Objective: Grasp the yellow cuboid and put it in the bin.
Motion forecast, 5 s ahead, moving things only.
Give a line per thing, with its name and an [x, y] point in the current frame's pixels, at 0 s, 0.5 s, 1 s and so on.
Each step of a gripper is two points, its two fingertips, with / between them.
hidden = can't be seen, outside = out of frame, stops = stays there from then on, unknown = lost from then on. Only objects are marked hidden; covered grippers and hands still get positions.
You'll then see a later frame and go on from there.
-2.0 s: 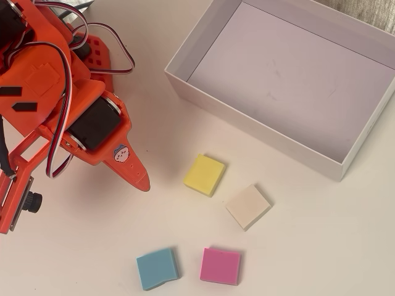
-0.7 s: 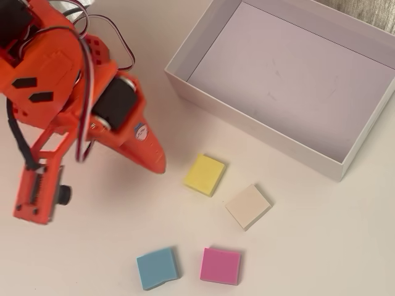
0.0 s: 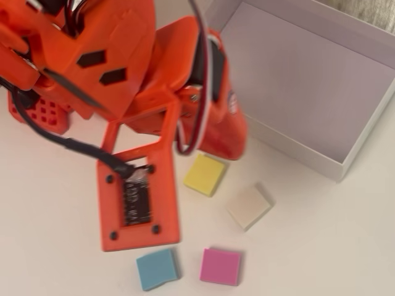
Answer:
yellow cuboid: [204, 175] [204, 175] [204, 175] [204, 175] [204, 175] [229, 151] [269, 111] [289, 69] [294, 35] stops
gripper: [243, 153]/[246, 152] [239, 159]/[290, 153] [190, 155]/[248, 154] [176, 167]/[235, 174] [180, 176]/[230, 182] [184, 178]/[205, 180] [233, 167]/[251, 165] [269, 40]/[284, 27] [273, 70]/[347, 6] [166, 199]/[188, 212] [145, 178]/[145, 178]

